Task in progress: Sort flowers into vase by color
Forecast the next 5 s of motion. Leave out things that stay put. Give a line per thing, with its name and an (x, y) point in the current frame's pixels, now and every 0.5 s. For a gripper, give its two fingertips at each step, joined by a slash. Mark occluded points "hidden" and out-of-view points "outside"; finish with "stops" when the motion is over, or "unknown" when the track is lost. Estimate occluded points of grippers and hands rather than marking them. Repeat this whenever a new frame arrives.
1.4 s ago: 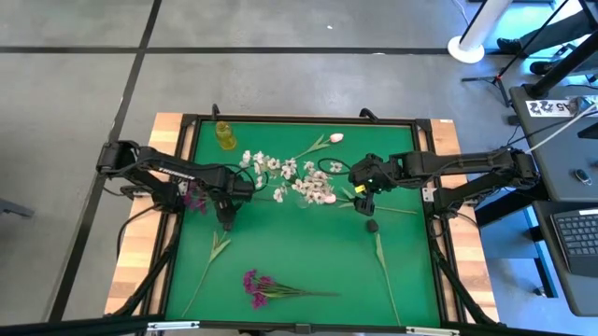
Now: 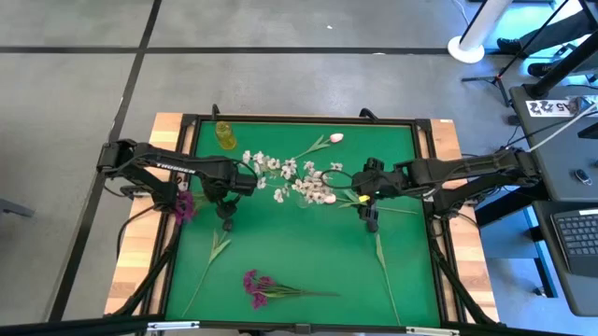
purple flower bunch: (207, 203) (205, 207) (202, 210) (199, 214) (212, 191) (225, 192) (232, 204) (235, 211) (234, 220) (234, 226) (234, 220)
robot's left gripper: (213, 194)/(213, 195) (220, 193)/(220, 193) (214, 209)/(214, 209) (210, 202)/(210, 202) (218, 172)/(218, 172) (227, 177)/(227, 177) (239, 192)/(239, 192) (237, 200)/(237, 200) (239, 212)/(239, 212) stops
robot's right gripper: (352, 205)/(356, 180) (351, 195)/(356, 170) (349, 203)/(344, 175) (346, 203)/(340, 174) (323, 203)/(318, 171) (294, 188)/(299, 160) (262, 187)/(264, 171) (254, 184)/(253, 176) (254, 183)/(253, 178) (256, 182)/(255, 179) (257, 178)/(257, 178)

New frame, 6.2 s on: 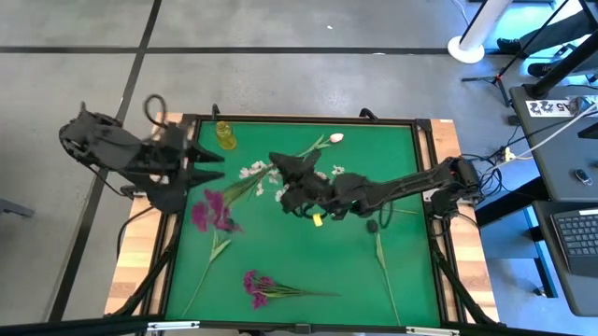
purple flower bunch: (234, 194) (265, 159) (279, 123) (278, 137) (276, 138) (265, 141) (248, 132) (228, 121) (209, 109) (203, 101) (202, 93)
robot's left gripper: (222, 160)/(222, 173) (218, 144)/(220, 158) (264, 157)/(269, 173) (281, 138)/(286, 154) (292, 140)/(295, 153) (289, 147)/(289, 148) (280, 142)/(281, 143) (241, 120)/(242, 121) (227, 120)/(227, 120) (229, 108)/(229, 108) (216, 101)/(217, 102)
robot's right gripper: (271, 153)/(271, 153) (284, 144)/(284, 143) (278, 148)/(278, 148) (277, 156)/(277, 156) (277, 158)/(277, 157) (277, 160)/(276, 159) (277, 168)/(275, 150) (287, 167)/(286, 138) (311, 141)/(317, 116) (331, 123)/(337, 103) (340, 115)/(342, 98)

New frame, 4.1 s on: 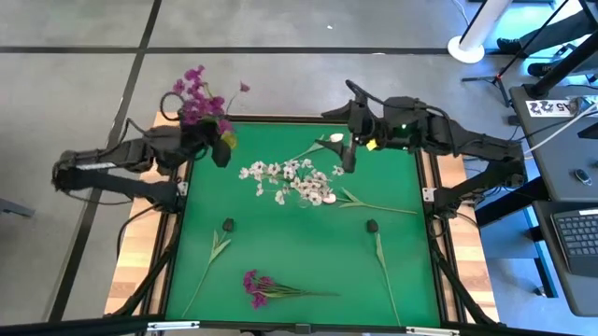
purple flower bunch: (205, 106) (203, 99) (202, 93) (204, 92) (206, 92) (206, 91) (206, 90) (213, 93) (221, 100) (223, 106) (222, 110)
robot's left gripper: (229, 117)/(230, 118) (225, 103)/(226, 103) (215, 103)/(216, 103) (207, 99)/(208, 99) (213, 104)/(213, 104) (216, 102)/(216, 102) (216, 98)/(217, 99) (219, 101)/(219, 101) (226, 112)/(227, 112) (227, 119)/(228, 119) (227, 125)/(228, 126)
robot's right gripper: (317, 139)/(323, 114) (333, 120)/(338, 101) (340, 115)/(343, 99) (340, 118)/(342, 101) (338, 119)/(341, 103) (332, 123)/(334, 107) (332, 124)/(334, 108) stops

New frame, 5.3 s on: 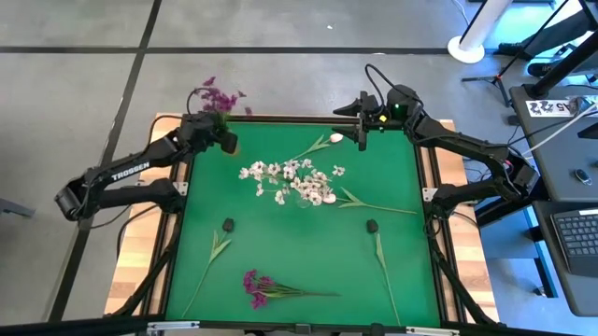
black tulip: (210, 261) (210, 261) (210, 261) (210, 261) (210, 261) (210, 261) (210, 261) (211, 249) (215, 190) (211, 143) (202, 128)
robot's left gripper: (221, 126)/(228, 128) (210, 136)/(220, 141) (214, 170)/(223, 176) (213, 215)/(221, 222) (209, 247)/(217, 255) (208, 251)/(217, 259) (206, 256)/(216, 264) (215, 258)/(216, 259) (224, 204)/(224, 204) (217, 141)/(217, 141) (204, 124)/(204, 124)

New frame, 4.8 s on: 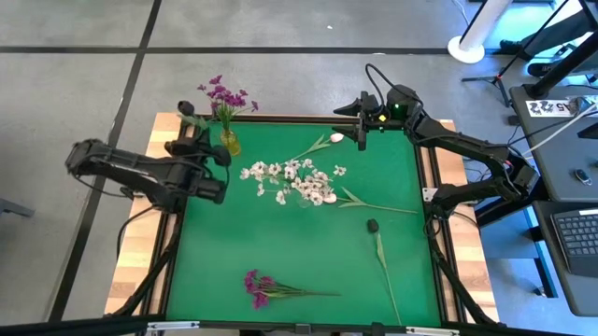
purple flower bunch: (224, 110) (224, 110) (224, 110) (224, 110) (224, 110) (224, 110) (224, 110) (224, 110) (225, 113) (227, 119) (224, 126)
black tulip: (203, 129) (201, 126) (231, 139) (252, 142) (228, 117) (216, 112) (214, 112) (214, 115) (216, 121) (220, 128) (219, 133)
yellow glass vase: (229, 142) (229, 142) (229, 142) (229, 142) (229, 142) (229, 142) (229, 142) (229, 142) (229, 145) (228, 151) (234, 159)
robot's left gripper: (207, 128)/(208, 128) (205, 123)/(205, 123) (234, 141)/(234, 141) (263, 142)/(263, 142) (234, 116)/(234, 116) (218, 106)/(218, 106) (215, 108)/(215, 108) (216, 113)/(216, 113) (214, 120)/(215, 121) (218, 123)/(226, 125) (215, 126)/(227, 132)

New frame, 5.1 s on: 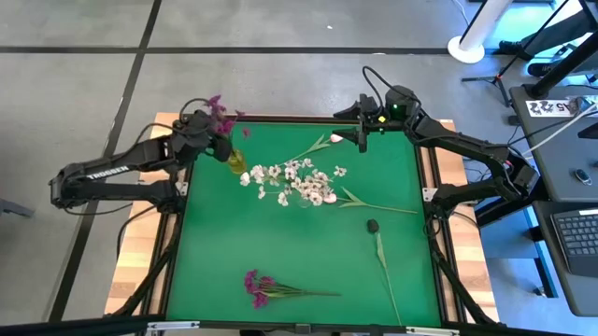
robot's left gripper: (210, 124)/(223, 130) (202, 122)/(215, 128) (210, 141)/(218, 150) (196, 136)/(205, 145) (224, 158)/(231, 170) (231, 179)/(237, 192) stops
robot's right gripper: (333, 131)/(334, 116) (333, 131)/(334, 116) (333, 131)/(334, 116) (340, 135)/(342, 120) (346, 140)/(350, 126) (351, 171)/(353, 157) (356, 202)/(358, 187) (364, 208)/(367, 195) (359, 206)/(362, 194) (356, 210)/(357, 201) (356, 209)/(358, 200)

